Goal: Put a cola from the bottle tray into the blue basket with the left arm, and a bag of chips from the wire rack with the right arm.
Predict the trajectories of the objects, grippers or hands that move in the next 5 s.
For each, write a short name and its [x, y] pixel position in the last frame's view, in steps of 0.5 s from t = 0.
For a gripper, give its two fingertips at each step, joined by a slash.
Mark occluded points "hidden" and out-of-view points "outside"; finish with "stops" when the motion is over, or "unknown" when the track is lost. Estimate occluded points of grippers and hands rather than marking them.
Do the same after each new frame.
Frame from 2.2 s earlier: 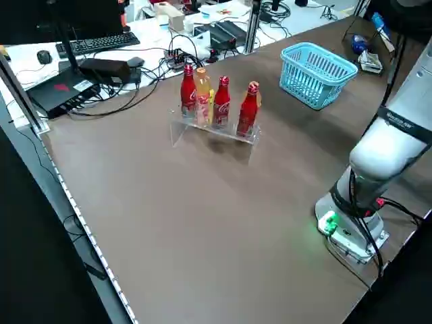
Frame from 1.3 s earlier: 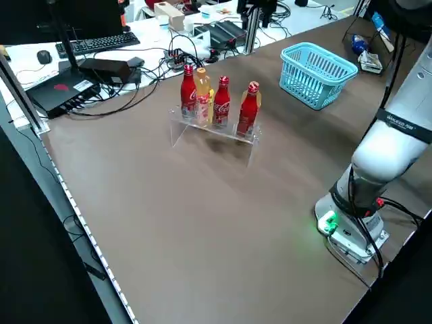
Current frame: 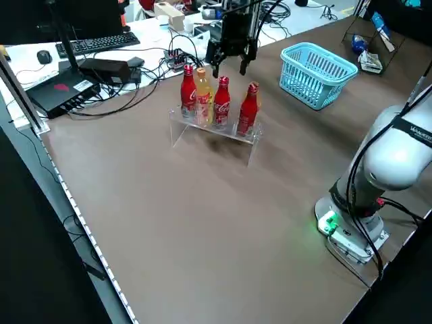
red cola bottle: [221, 103] [221, 103] [221, 103] [221, 103] [222, 103] [223, 102] [227, 97] [240, 70] [259, 47] [293, 35] [301, 36]
teal chip bag: hidden hidden hidden hidden hidden hidden hidden hidden [359, 11] [323, 34] hidden
left gripper: [215, 77]/[242, 74] [216, 82]/[239, 79] [217, 87]/[237, 84] [218, 90]/[234, 88] [219, 90]/[232, 88] [221, 89]/[231, 88] [224, 84]/[235, 82] [237, 54]/[248, 52] [256, 29]/[268, 27] [292, 15]/[302, 14] [301, 17]/[310, 17]

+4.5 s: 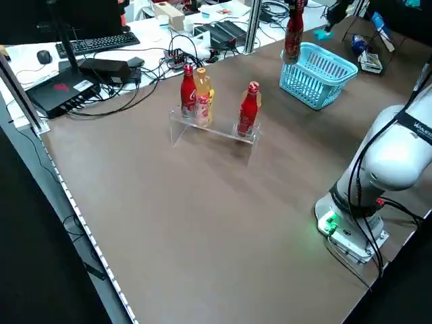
red cola bottle: [293, 34] [301, 36] [309, 39] [322, 47] [327, 60] [324, 74] [315, 77] [309, 79] stops
left gripper: [292, 15]/[302, 14] [301, 17]/[309, 17] [311, 20]/[318, 21] [326, 30]/[330, 28] [333, 46]/[336, 43] [331, 64]/[334, 59] [328, 68]/[333, 62] [320, 64]/[326, 57] [301, 43]/[311, 39] [285, 25]/[298, 24] [277, 21]/[294, 20]

